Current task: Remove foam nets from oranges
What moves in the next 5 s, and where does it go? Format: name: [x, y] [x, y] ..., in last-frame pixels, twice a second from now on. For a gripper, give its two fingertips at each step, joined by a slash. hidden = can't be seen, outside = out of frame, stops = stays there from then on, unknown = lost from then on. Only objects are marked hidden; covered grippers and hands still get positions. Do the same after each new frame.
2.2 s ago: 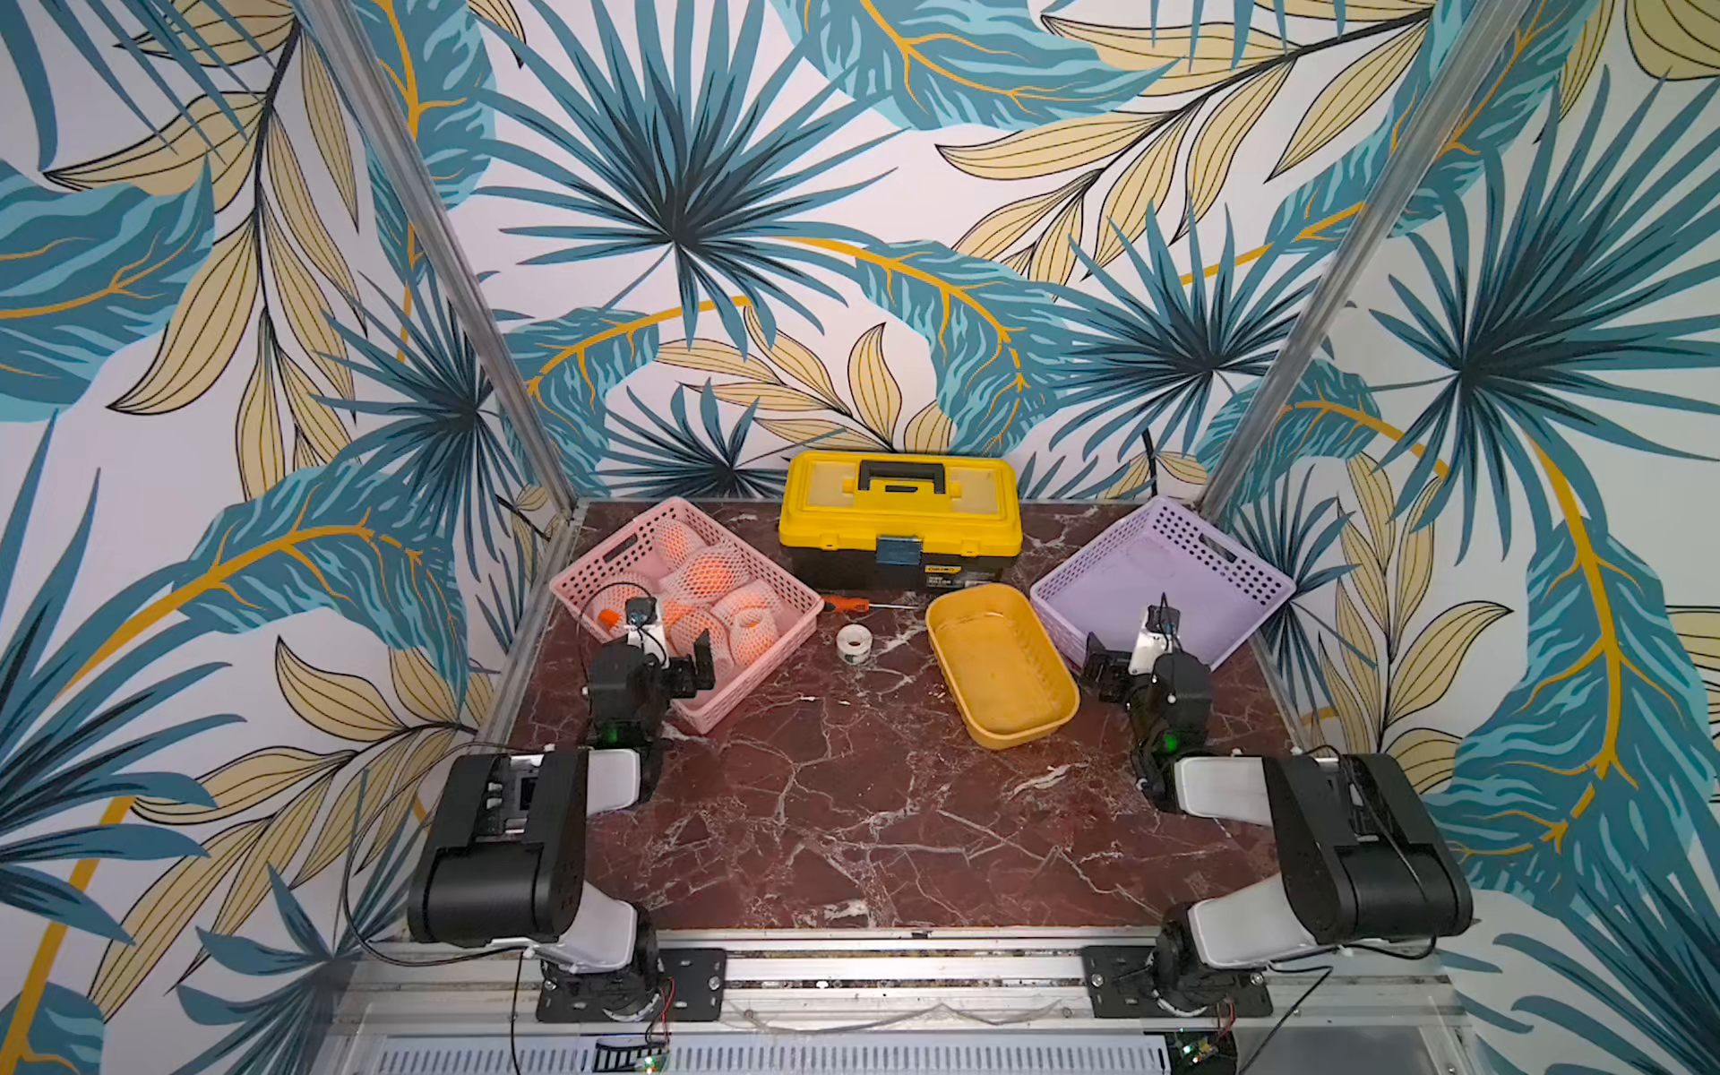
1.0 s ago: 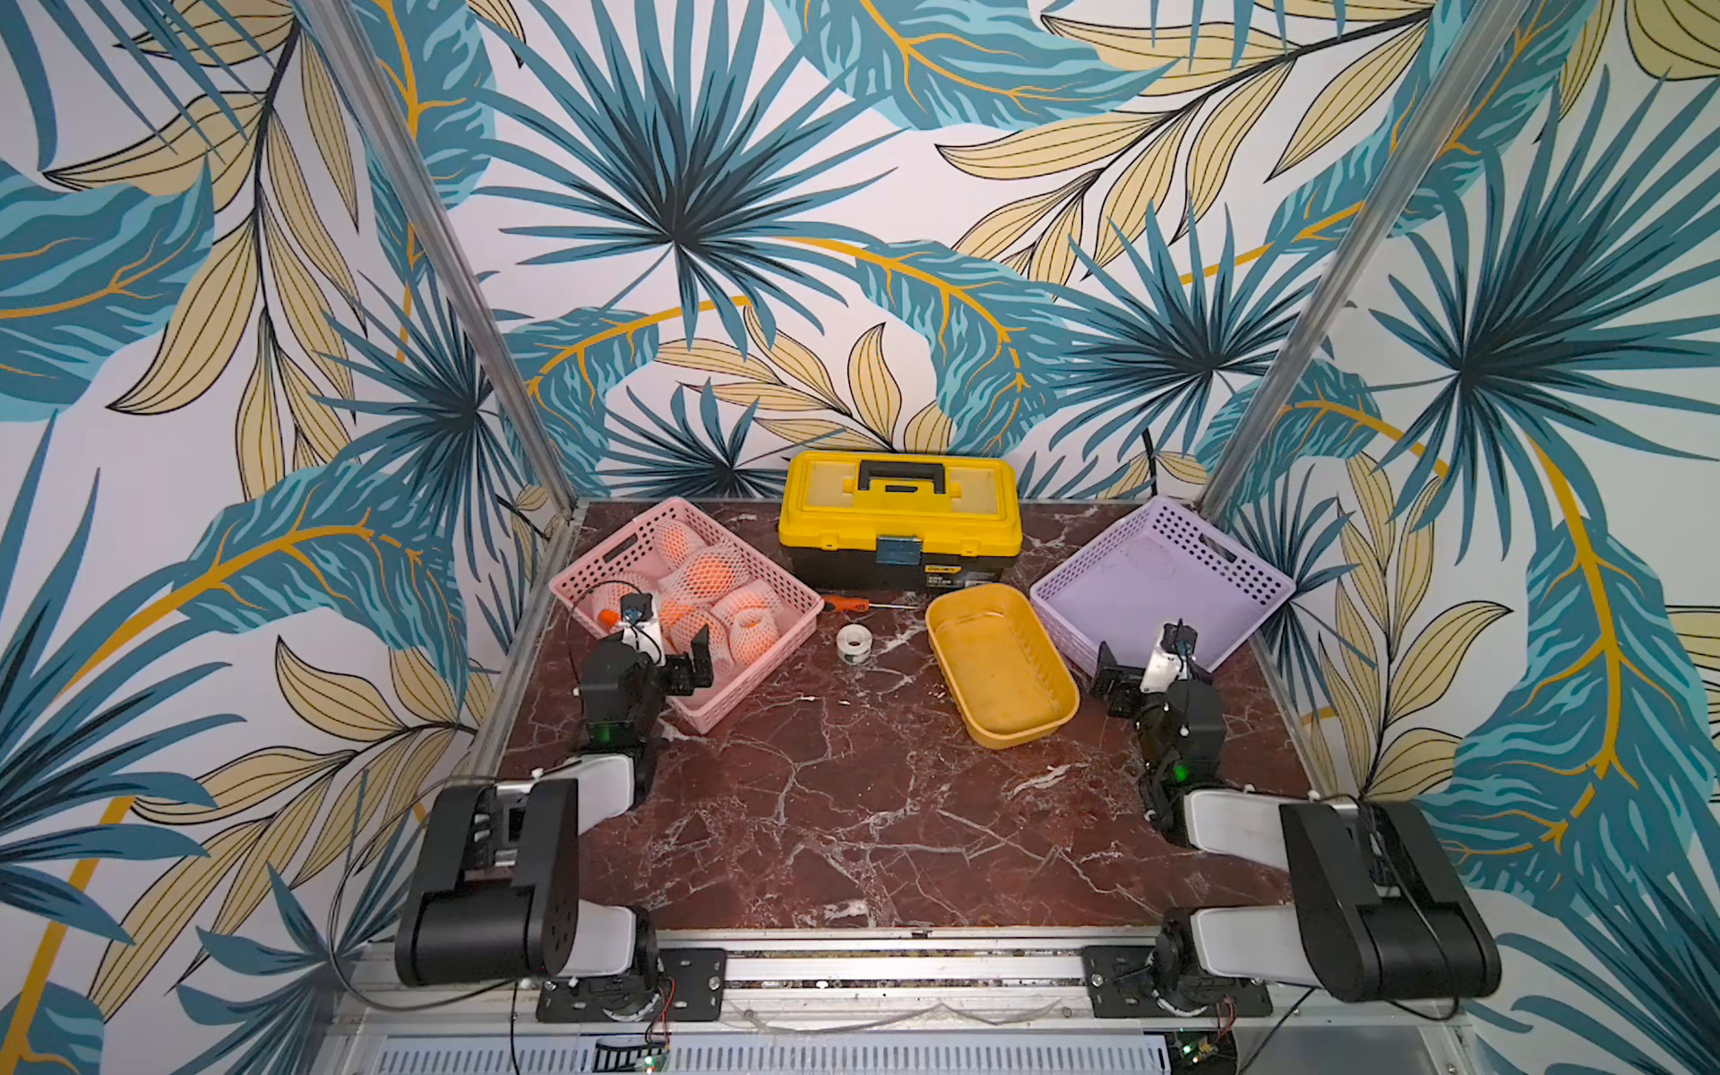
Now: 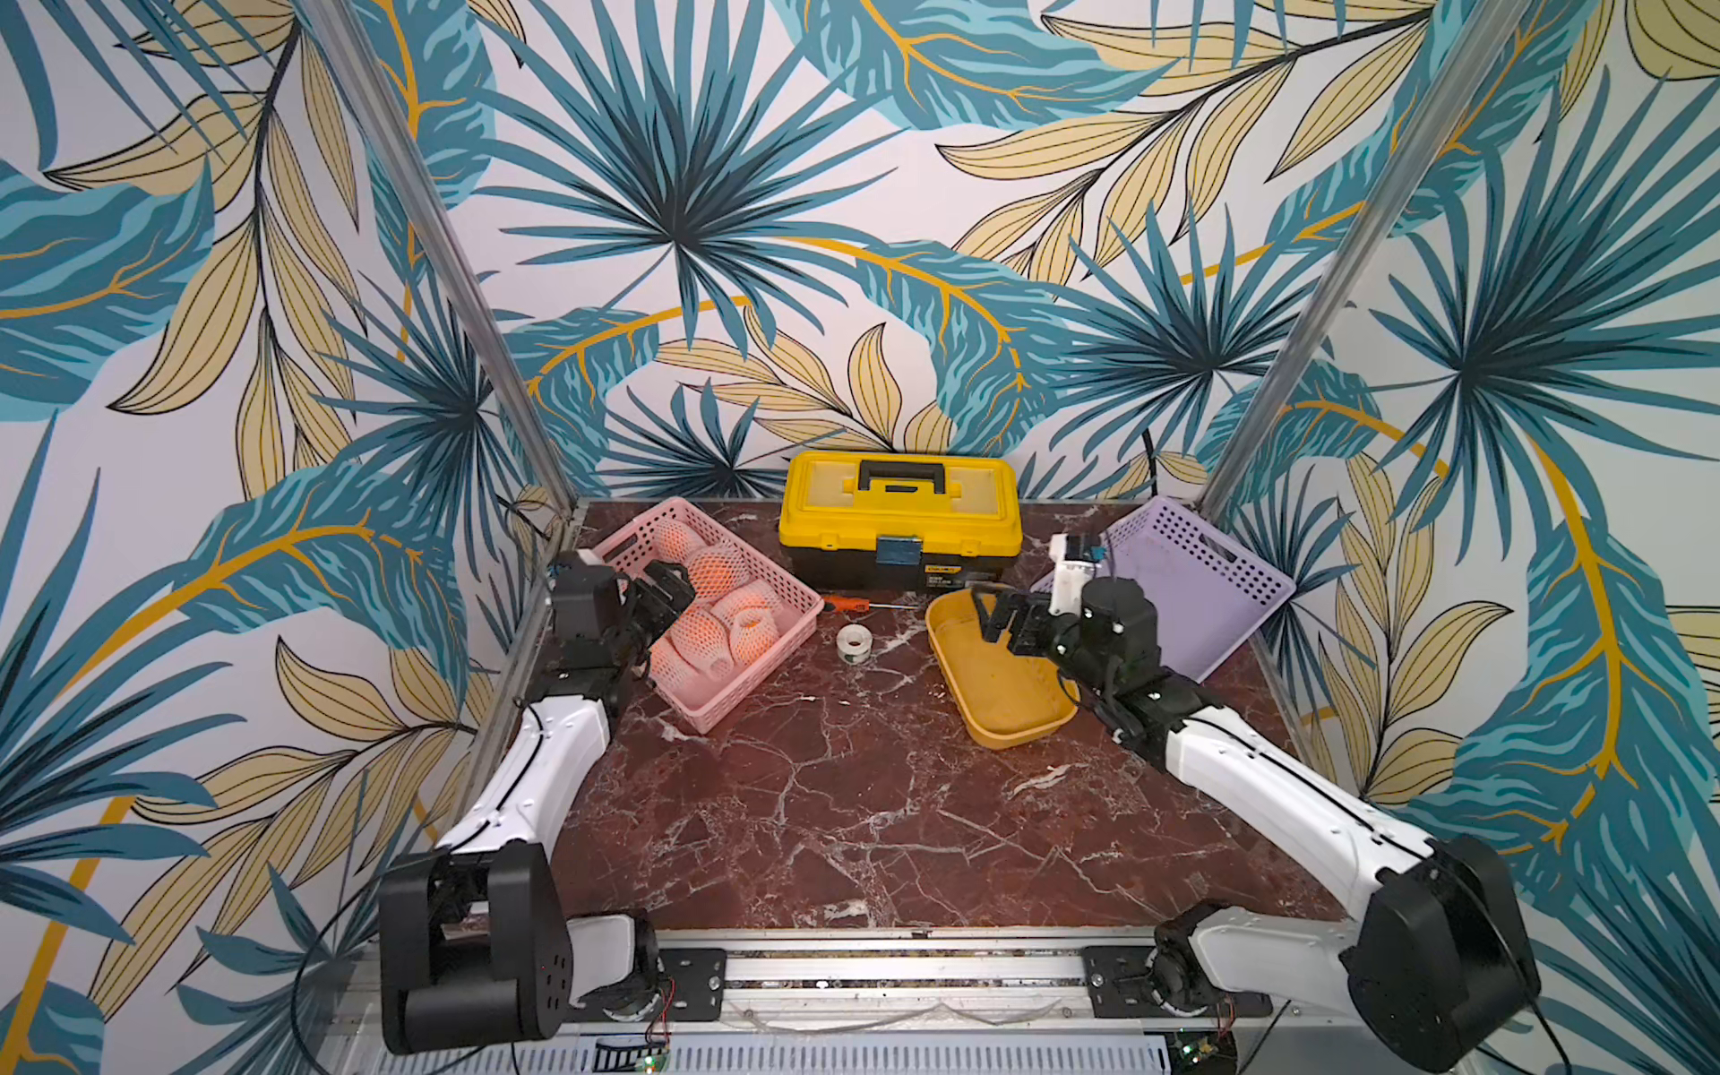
orange: [752, 637] [752, 637] [752, 637] [754, 640] [757, 637] [753, 626] [796, 658] [869, 741] [871, 761] [872, 753] [885, 737]
white foam net: [752, 634] [752, 634] [752, 635] [754, 640] [757, 637] [753, 626] [796, 657] [869, 739] [872, 761] [874, 753] [888, 737]
robot's left gripper: [642, 614]/[683, 569] [729, 627]/[790, 605] [727, 628]/[787, 606] [728, 643]/[781, 624] [738, 648]/[776, 634] [730, 630]/[768, 614] [768, 627]/[811, 613] [856, 747]/[899, 747] [846, 752]/[913, 749] [840, 711]/[910, 703] [821, 732]/[877, 720]
robot's right gripper: [975, 590]/[1032, 597] [912, 675]/[973, 657] [903, 670]/[963, 651] [901, 672]/[961, 653] [903, 670]/[964, 651] [909, 673]/[971, 655] [919, 668]/[983, 653] [946, 665]/[1012, 662] [968, 686]/[1034, 688] [960, 692]/[1025, 694] [915, 715]/[974, 711]

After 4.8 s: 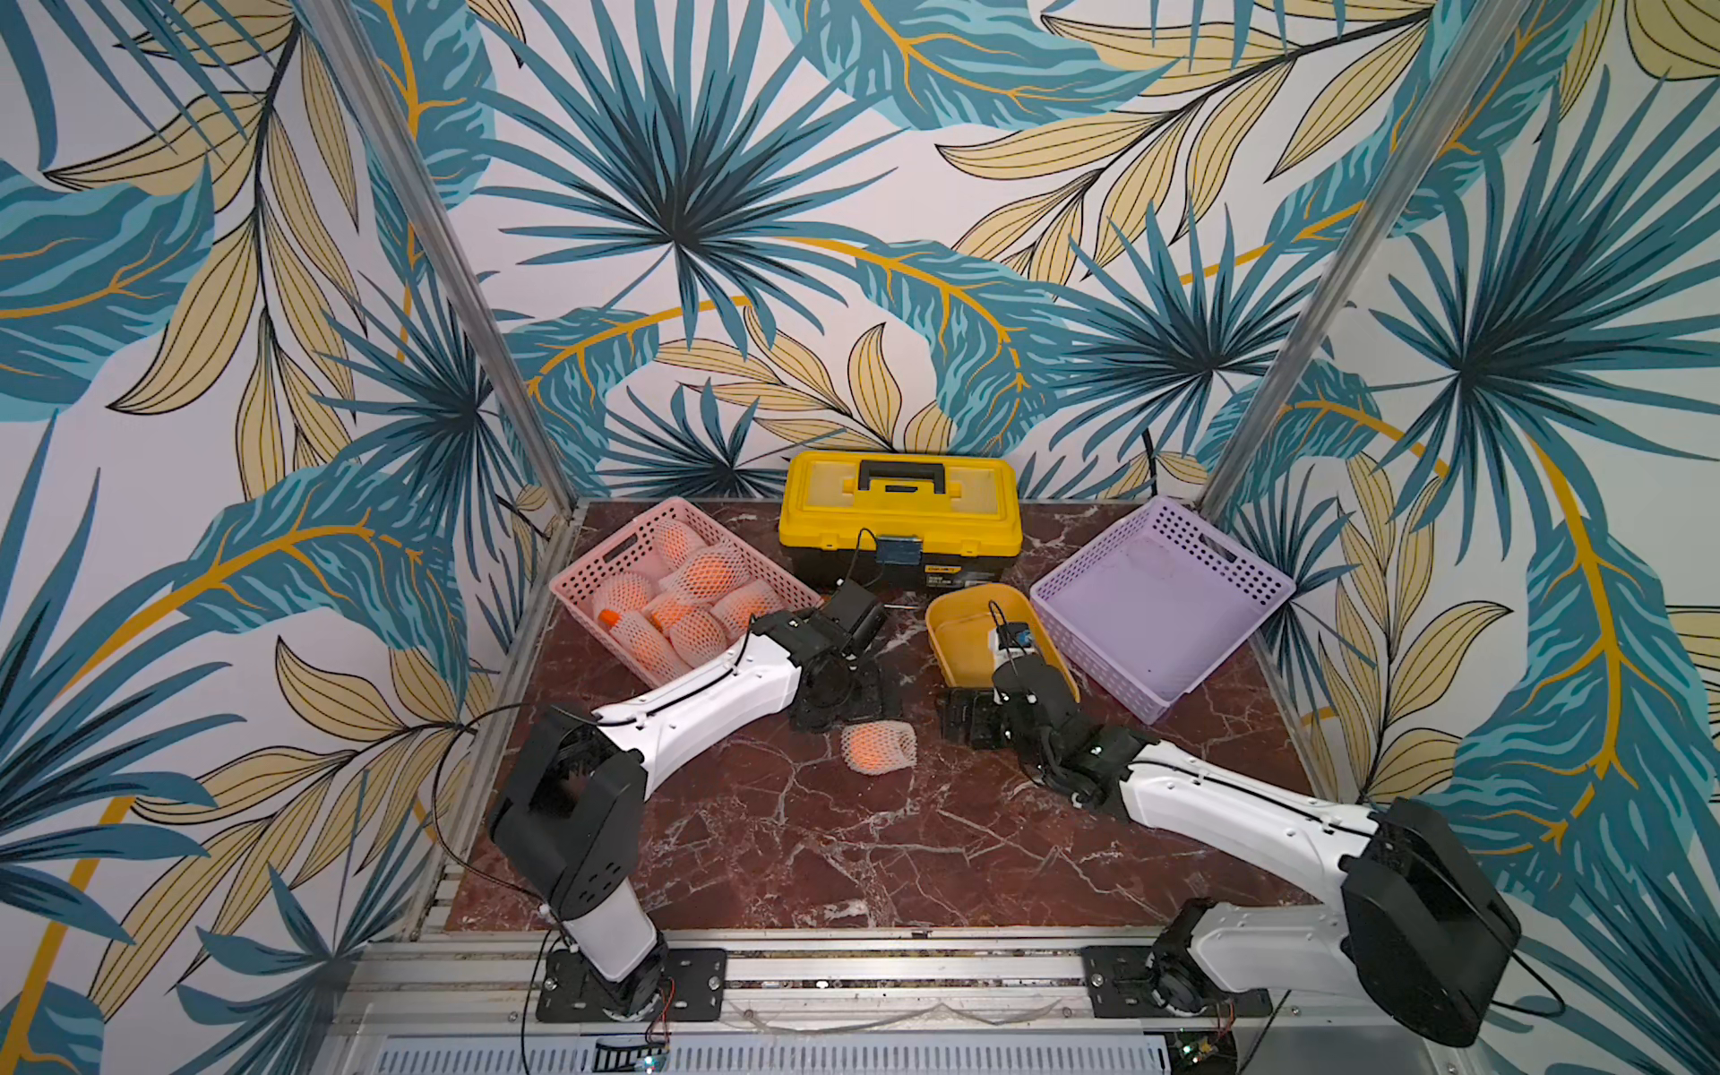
orange: [876, 747] [895, 726] [900, 721] [898, 720] [898, 720] [895, 722] [891, 723] [888, 725] [882, 723] stops
white foam net: [879, 747] [898, 726] [903, 721] [903, 718] [905, 718] [902, 718] [898, 719] [894, 720] [885, 720] stops
robot's left gripper: [825, 719]/[893, 708] [836, 739]/[881, 728] [840, 737]/[885, 726] [829, 743]/[870, 734] [841, 709]/[882, 700] [863, 718]/[900, 708] [862, 721]/[899, 712] [850, 732]/[893, 717] [858, 723]/[900, 683] [862, 724]/[896, 686] [867, 734]/[904, 687]
robot's right gripper: [937, 698]/[1000, 697] [899, 717]/[952, 712] [903, 701]/[952, 697] [903, 714]/[940, 711] [907, 711]/[936, 713] [913, 721]/[952, 731] [912, 703]/[942, 711] [909, 703]/[911, 703] [896, 699]/[897, 699] [888, 698]/[889, 697] [879, 701]/[880, 701]

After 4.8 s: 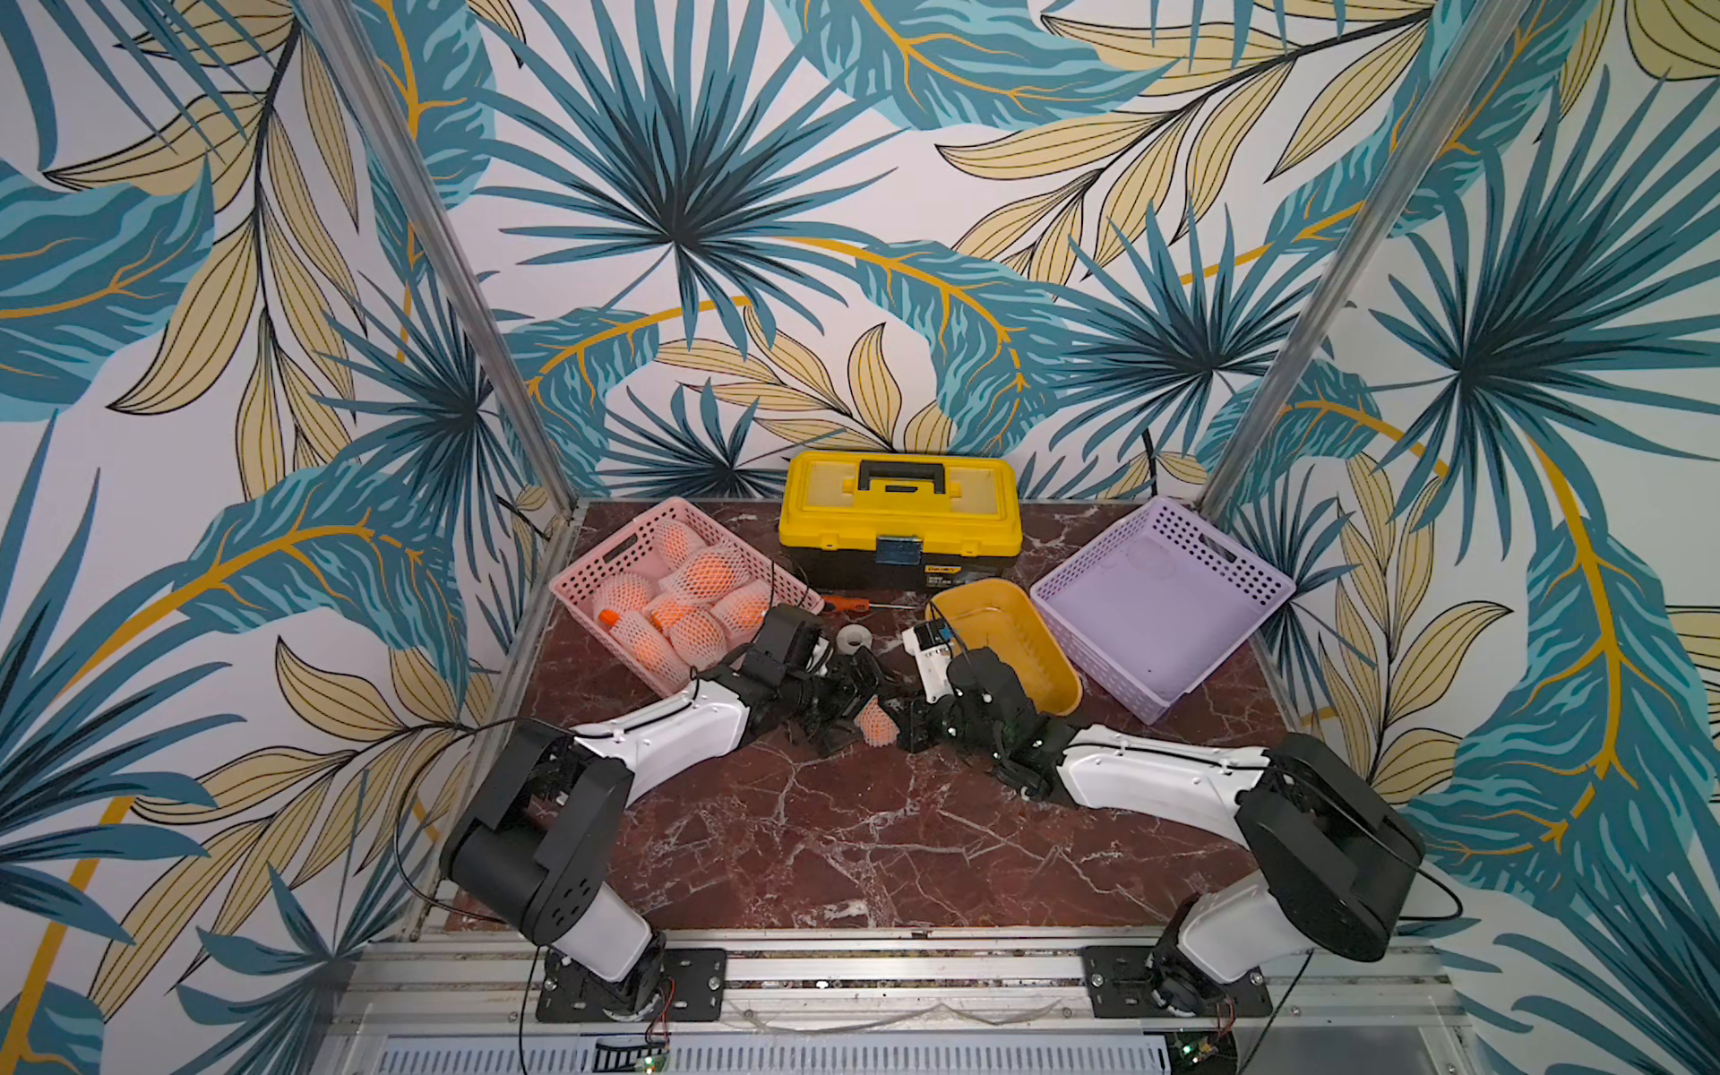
white foam net: [879, 718] [879, 712] [879, 709] [878, 719] [877, 720] [879, 720] [879, 719] [879, 718] [879, 711] [951, 640] [1035, 602]
robot's left gripper: [864, 732]/[904, 684] [875, 734]/[898, 702] [876, 722]/[878, 718] [872, 724]/[874, 721] [874, 727]/[876, 725] [876, 727]/[877, 725] [876, 726]/[877, 724] [872, 731]/[883, 715] [848, 741]/[887, 687] [828, 708]/[864, 654] [800, 683]/[843, 637]
robot's right gripper: [880, 700]/[881, 700] [872, 717]/[873, 716] [859, 732]/[885, 716] [892, 690]/[930, 689] [877, 742]/[919, 714] [875, 755]/[912, 716] [869, 743]/[903, 710] [883, 727]/[895, 717] [881, 718]/[883, 717] [946, 665]/[948, 664] [1020, 628]/[1024, 629]

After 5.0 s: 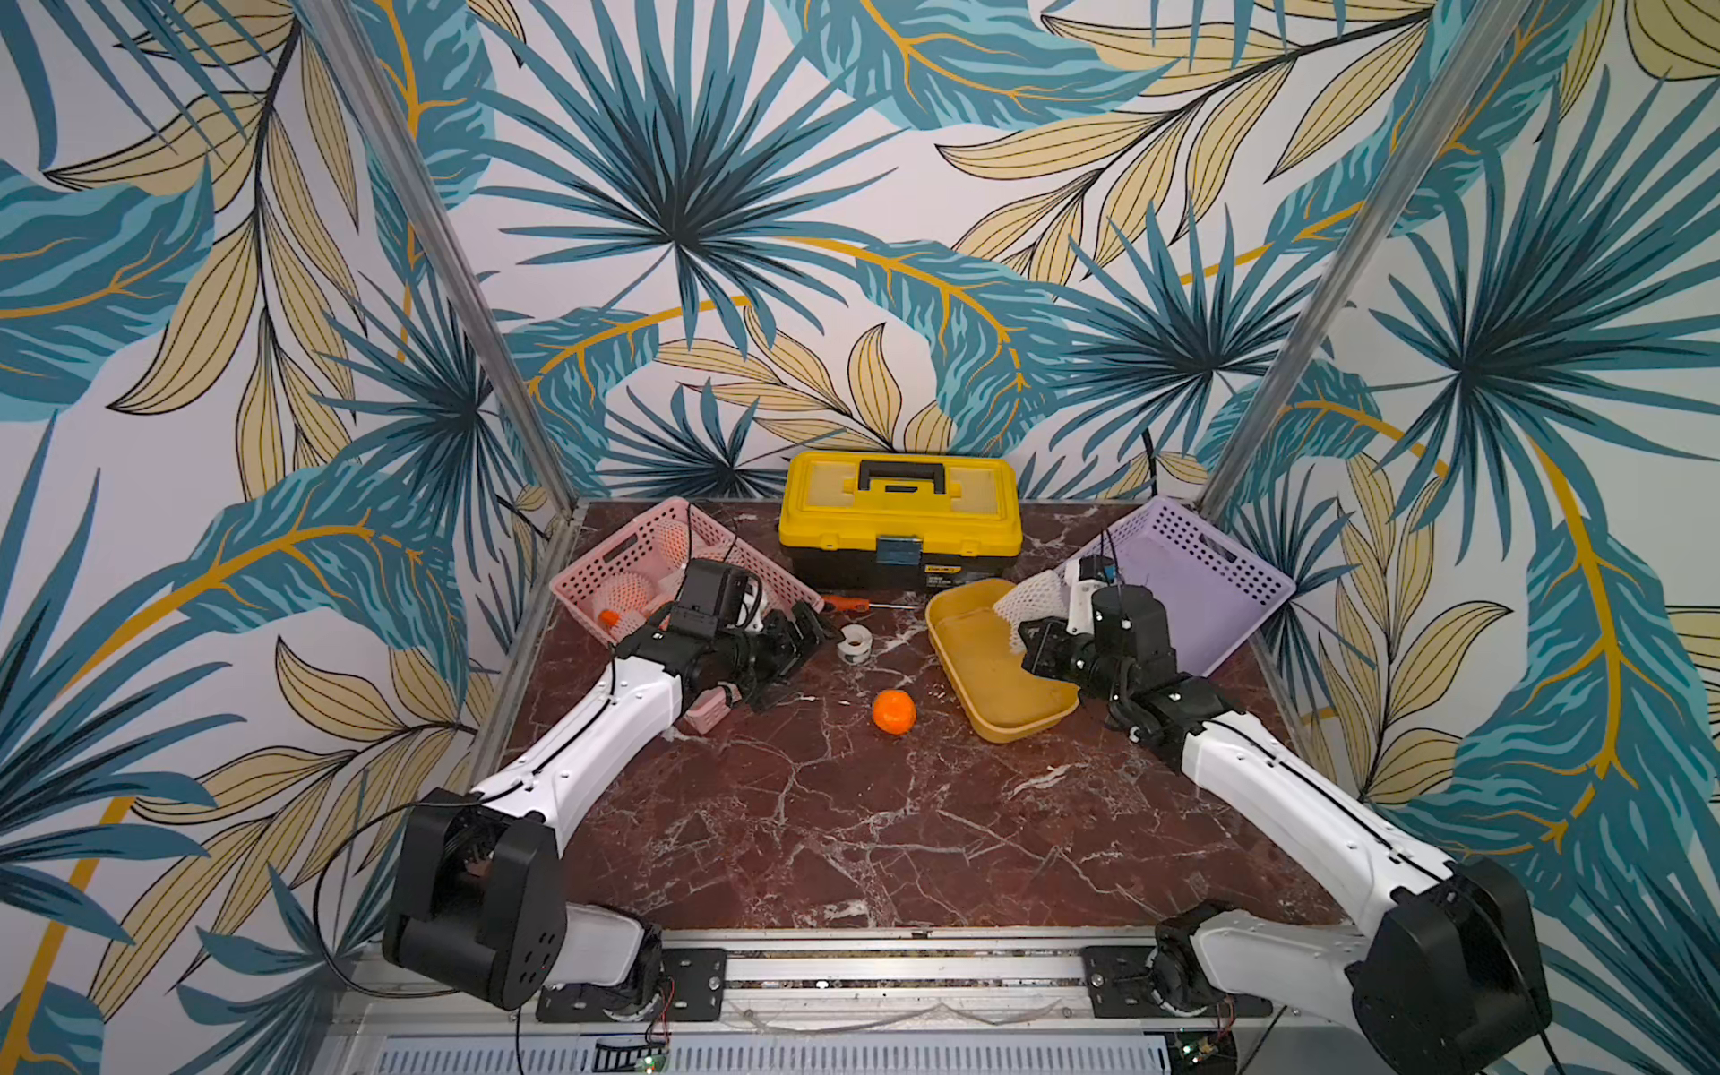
orange: [892, 712] [892, 712] [892, 712] [892, 712] [892, 712] hidden hidden hidden hidden [1064, 610] hidden
white foam net: [1035, 602] [1001, 613] [994, 624] stops
robot's left gripper: [800, 683]/[843, 637] [819, 713]/[876, 682] [813, 713]/[873, 685] [829, 687]/[889, 659] [781, 652]/[841, 621] [684, 633]/[746, 596] [681, 655]/[744, 622] stops
robot's right gripper: [1020, 628]/[1024, 629] [981, 622]/[1001, 628] [971, 623]/[1018, 639] [965, 629]/[1000, 645] [886, 687]/[939, 675] [868, 711]/[923, 686] [882, 719]/[919, 703] [924, 647]/[960, 642] [1091, 588]/[1124, 606] [1079, 586]/[1128, 615] [1083, 553]/[1125, 585]

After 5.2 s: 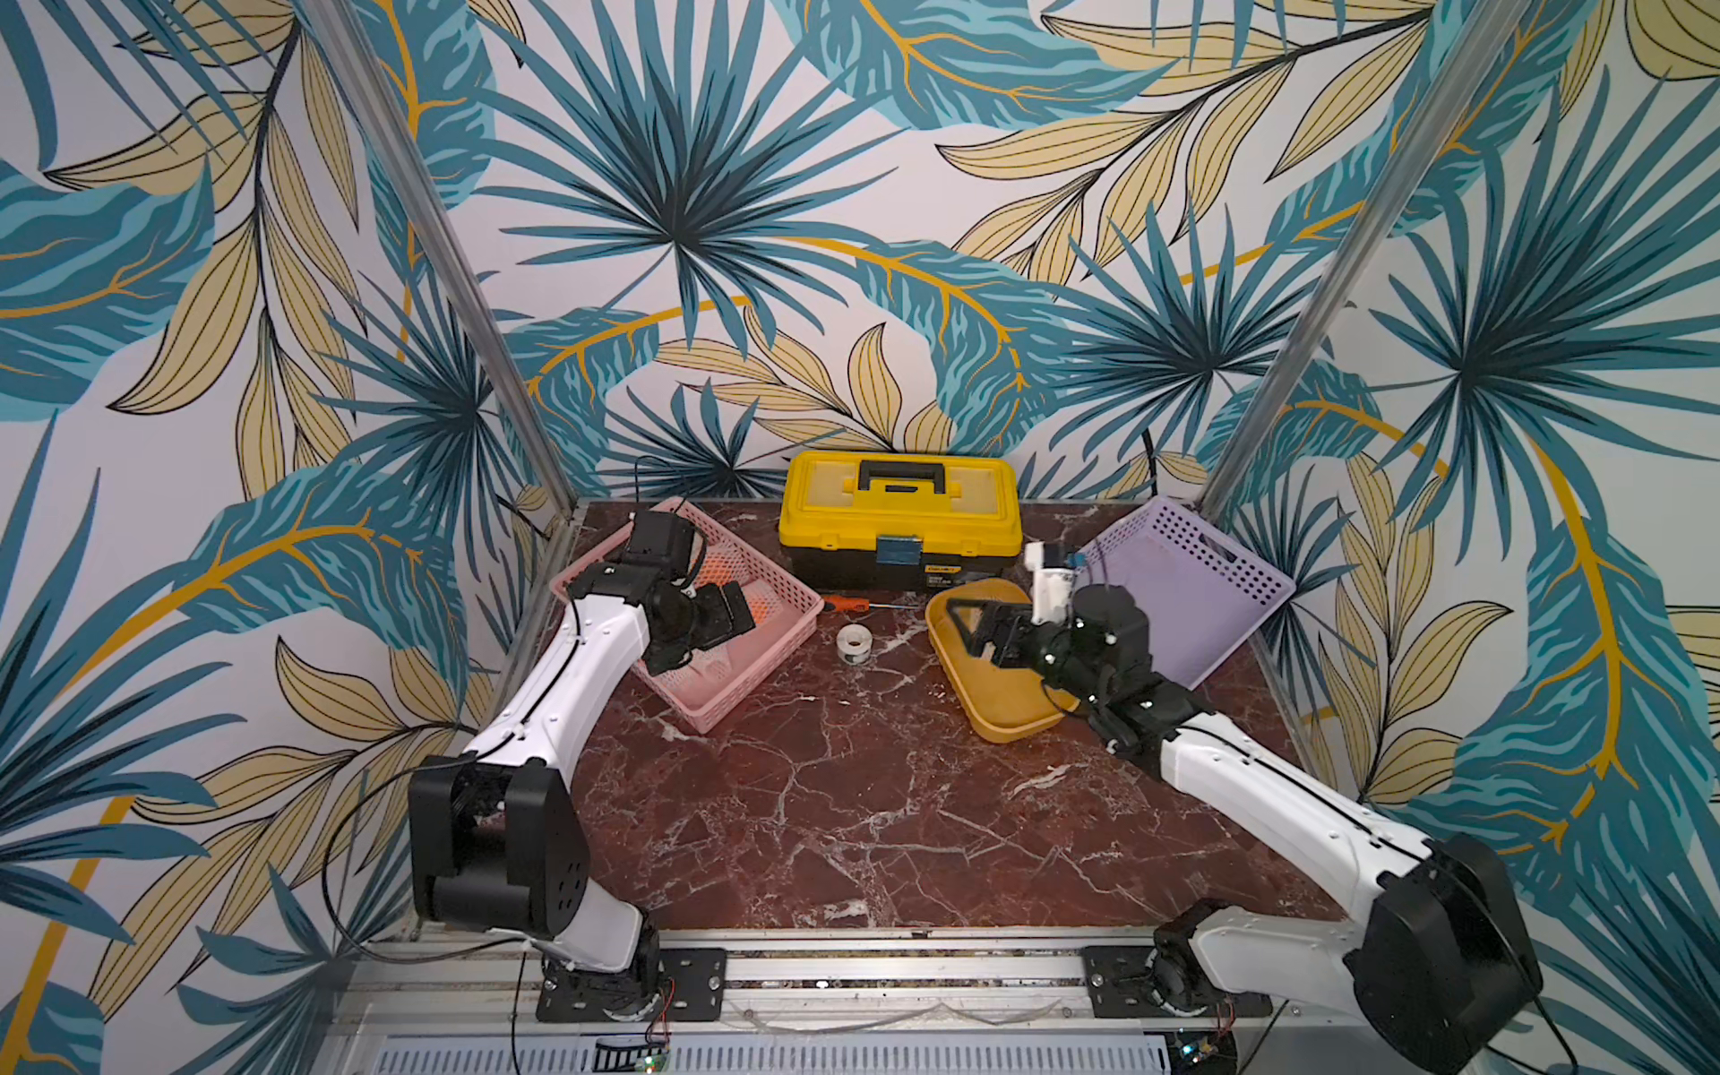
orange: hidden [696, 637] [696, 637] [696, 637] [687, 614] [816, 701] [884, 747] [895, 744] [900, 742] [894, 723] [898, 699]
white foam net: [699, 637] [699, 637] [699, 637] [701, 642] [690, 617] [818, 706] [887, 752] [898, 750] [900, 744] [895, 726] [900, 701]
robot's left gripper: [684, 653]/[747, 622] [684, 640]/[740, 609] [673, 653]/[722, 622] [680, 658]/[718, 634] [684, 631]/[716, 607] [805, 705]/[831, 672] [877, 769]/[903, 728] [892, 771]/[917, 728] [894, 765]/[918, 721] [883, 765]/[916, 705] [851, 719]/[894, 665]
robot's right gripper: [952, 602]/[996, 607] [874, 703]/[917, 677] [873, 697]/[917, 671] [874, 696]/[918, 670] [878, 691]/[923, 666] [893, 680]/[939, 664] [912, 719]/[956, 711] [897, 752]/[939, 742] [893, 761]/[931, 747] [904, 746]/[913, 743] [907, 713]/[918, 715]

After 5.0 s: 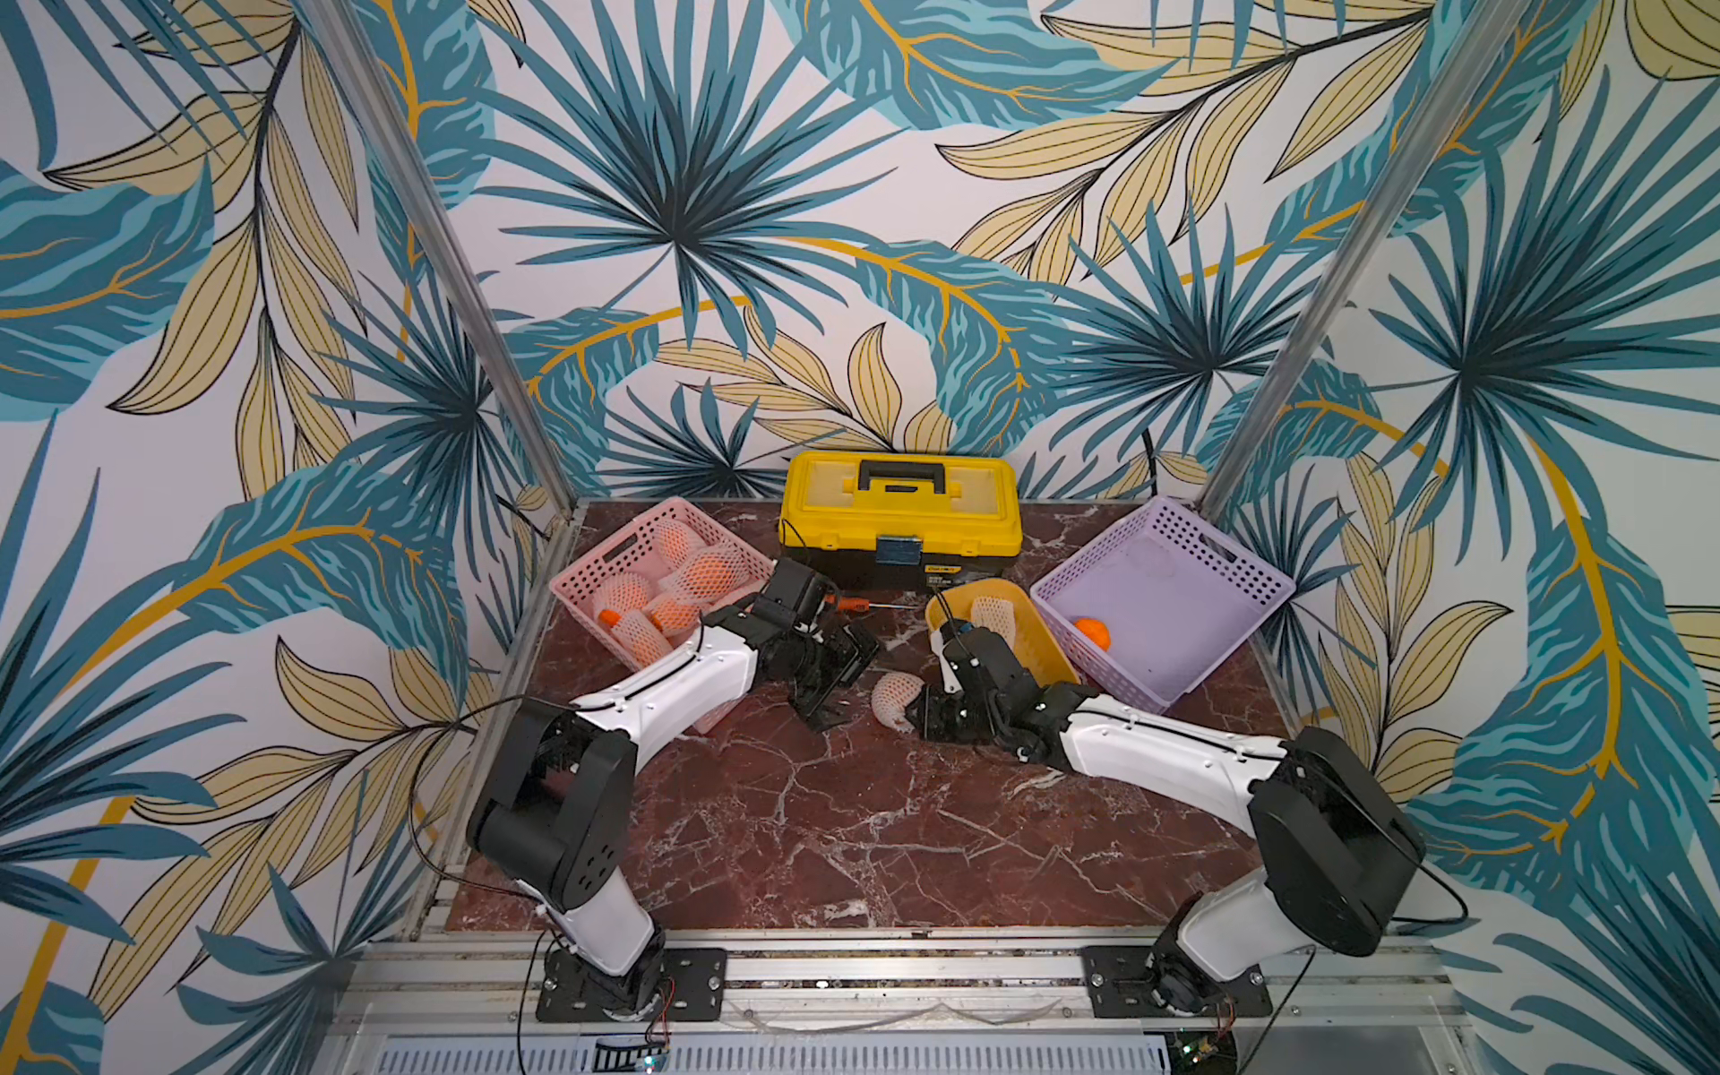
white foam net: [900, 701] [898, 701] [906, 696] [910, 694] [911, 693] [911, 692] [916, 685] [954, 640] [980, 620] stops
robot's left gripper: [852, 716]/[895, 662] [874, 735]/[913, 681] [897, 703]/[907, 688] [901, 697]/[903, 695] [903, 690]/[904, 688] [902, 691]/[904, 689] [888, 695]/[918, 653] [860, 654]/[905, 609] [866, 672]/[923, 645] [861, 695]/[925, 676] [863, 701]/[928, 683]
robot's right gripper: [905, 714]/[916, 715] [893, 720]/[908, 725] [887, 709]/[919, 718] [907, 707]/[946, 694] [892, 715]/[927, 684] [904, 713]/[933, 690] [923, 693]/[927, 690] [954, 649]/[957, 648] [1012, 616]/[1019, 622] [983, 611]/[995, 623] [977, 612]/[1003, 638]

